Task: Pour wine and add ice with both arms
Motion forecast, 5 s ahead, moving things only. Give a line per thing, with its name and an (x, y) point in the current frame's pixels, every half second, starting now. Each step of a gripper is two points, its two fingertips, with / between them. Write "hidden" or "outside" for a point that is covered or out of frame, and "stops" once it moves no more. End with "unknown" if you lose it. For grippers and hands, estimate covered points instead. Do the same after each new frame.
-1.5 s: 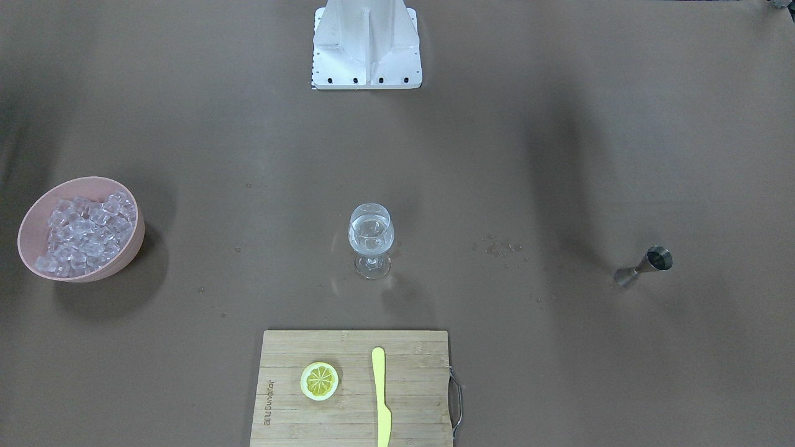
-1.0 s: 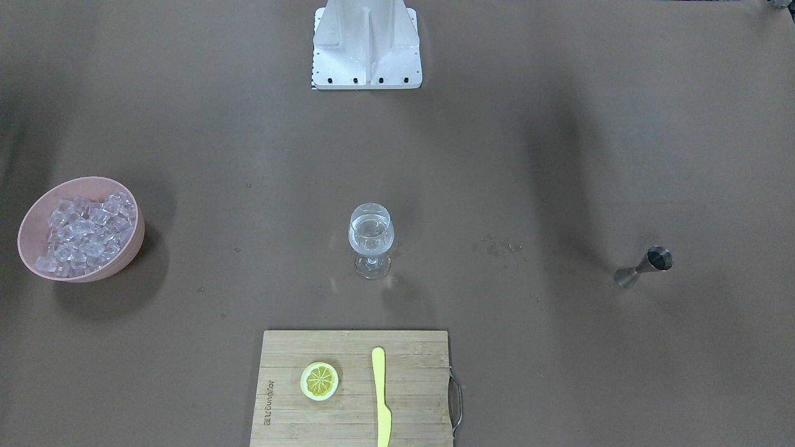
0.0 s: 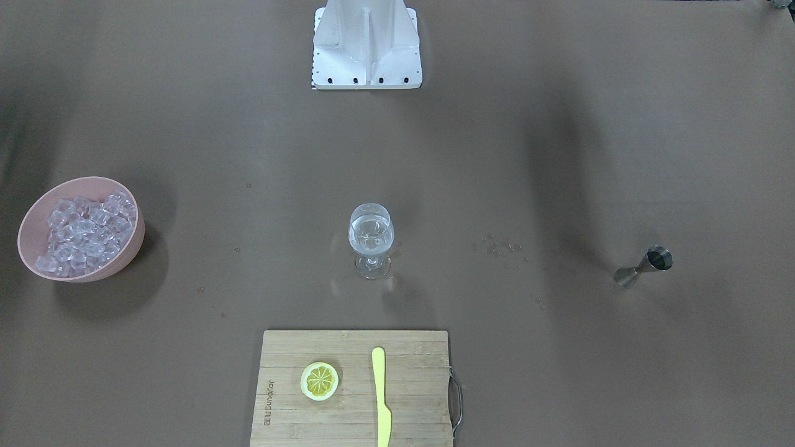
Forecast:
robot's left gripper: outside outside outside outside outside outside outside outside outside outside/(769, 156) (762, 153)/(723, 171)

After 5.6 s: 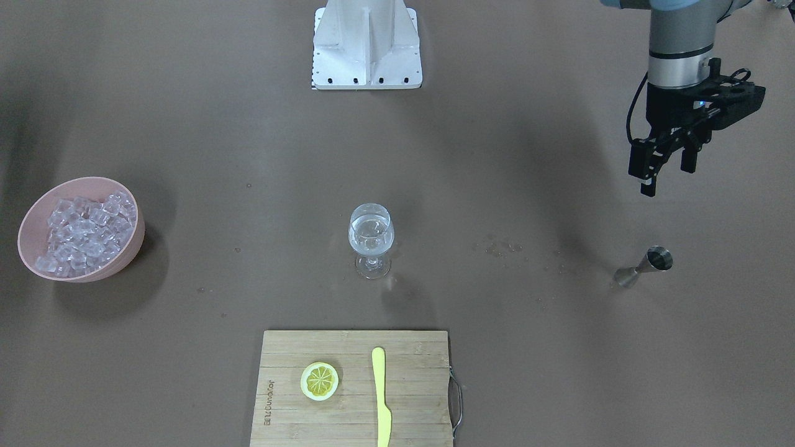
robot's left gripper: (688, 173)/(650, 195) (663, 198)/(627, 222) (663, 219)/(630, 244) (658, 236)/(628, 261) (662, 245)/(633, 272) (661, 251)/(632, 278) (665, 254)/(635, 282) (673, 256)/(645, 284) (671, 258)/(642, 286) (666, 263)/(639, 289) (667, 270)/(649, 288)

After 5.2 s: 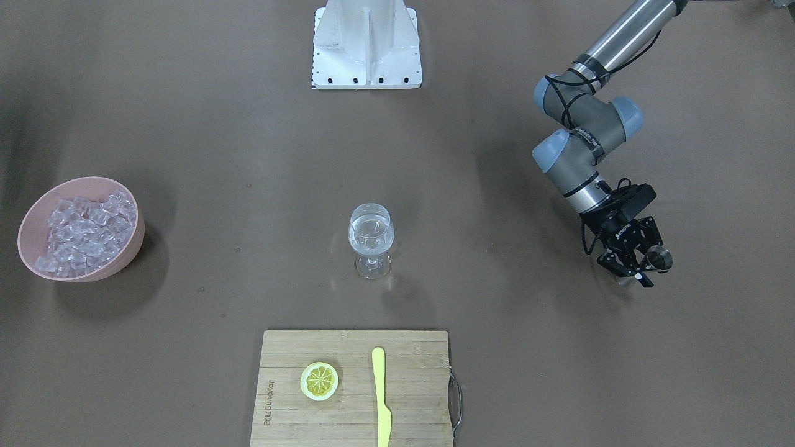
steel jigger: (645, 266) (627, 247) (610, 228) (585, 212) (540, 204) (493, 194) (440, 183) (412, 173) (411, 166) (406, 164) (398, 166)
robot's left gripper: (665, 273)/(651, 287) (665, 269)/(657, 276) (653, 244)/(644, 251) (595, 237)/(583, 243) (547, 234)/(533, 238) (492, 225)/(476, 227) (418, 210)/(403, 206) (403, 196)/(389, 190) (411, 187)/(398, 181) (410, 193)/(397, 187) (401, 195)/(388, 189)

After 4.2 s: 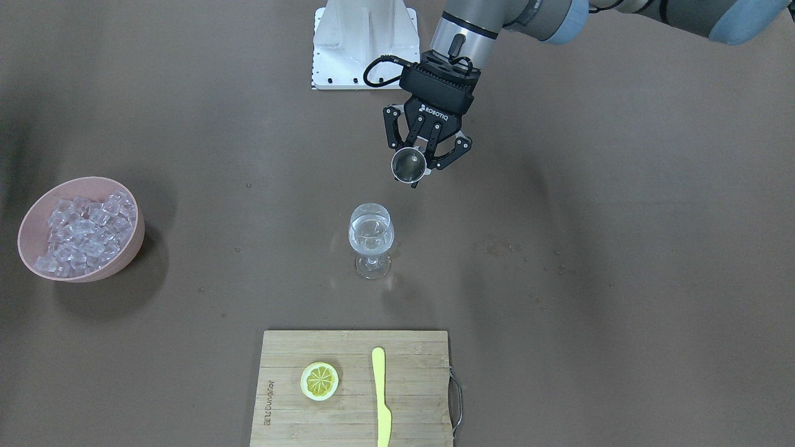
steel jigger: (411, 163) (403, 165) (394, 167) (391, 168) (392, 169) (394, 171) (399, 172) (403, 173) (409, 173) (414, 173) (422, 169)
robot's left gripper: (412, 188)/(399, 182) (406, 196)/(393, 190) (398, 194)/(385, 188) (395, 190)/(382, 185) (399, 190)/(386, 185) (407, 194)/(394, 189) (413, 190)/(401, 186) (415, 191)/(404, 186) (416, 191)/(406, 186) (431, 191)/(422, 185) (432, 191)/(423, 185)

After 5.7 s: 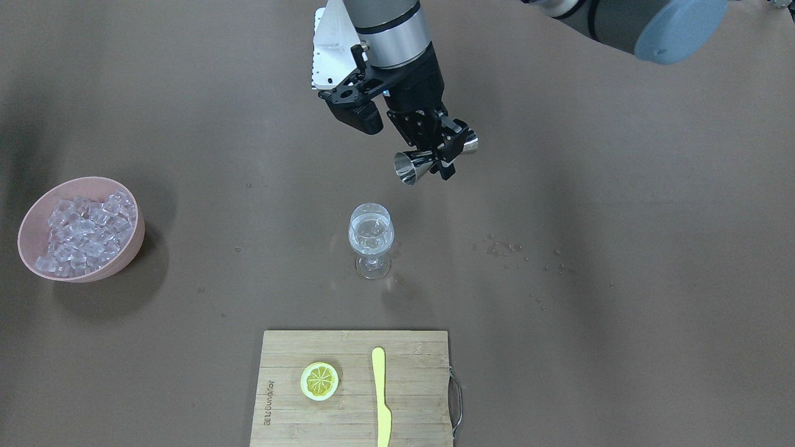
steel jigger: (435, 158) (486, 199) (537, 239) (576, 253) (616, 267) (645, 279) (669, 289) (664, 275) (648, 251) (640, 243) (634, 239)
robot's left gripper: (448, 178)/(438, 173) (498, 216)/(483, 213) (553, 261)/(537, 259) (581, 268)/(564, 267) (618, 283)/(602, 283) (646, 304)/(632, 303) (685, 313)/(672, 314) (662, 288)/(651, 289) (648, 265)/(637, 266) (638, 258)/(627, 259) (635, 257)/(624, 257)

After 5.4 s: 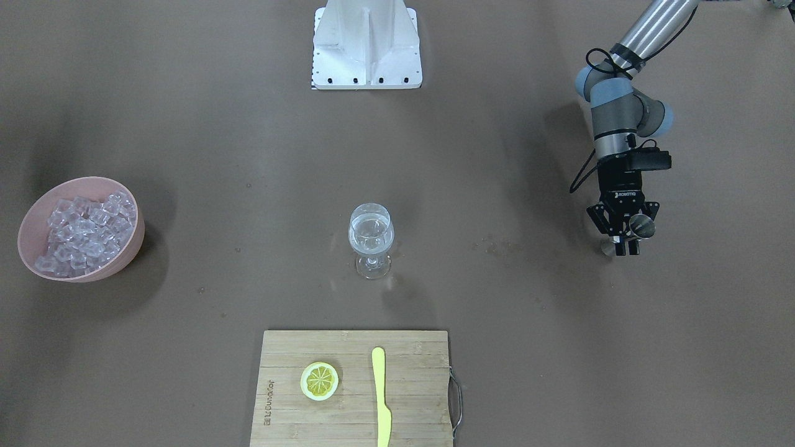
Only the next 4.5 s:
robot's left gripper: (634, 256)/(622, 257) (634, 256)/(623, 257) (634, 256)/(622, 257) (637, 255)/(617, 256) (641, 253)/(612, 255) (648, 246)/(603, 248) (662, 234)/(617, 237) (655, 229)/(610, 231) (655, 215)/(610, 214) (660, 192)/(614, 189)

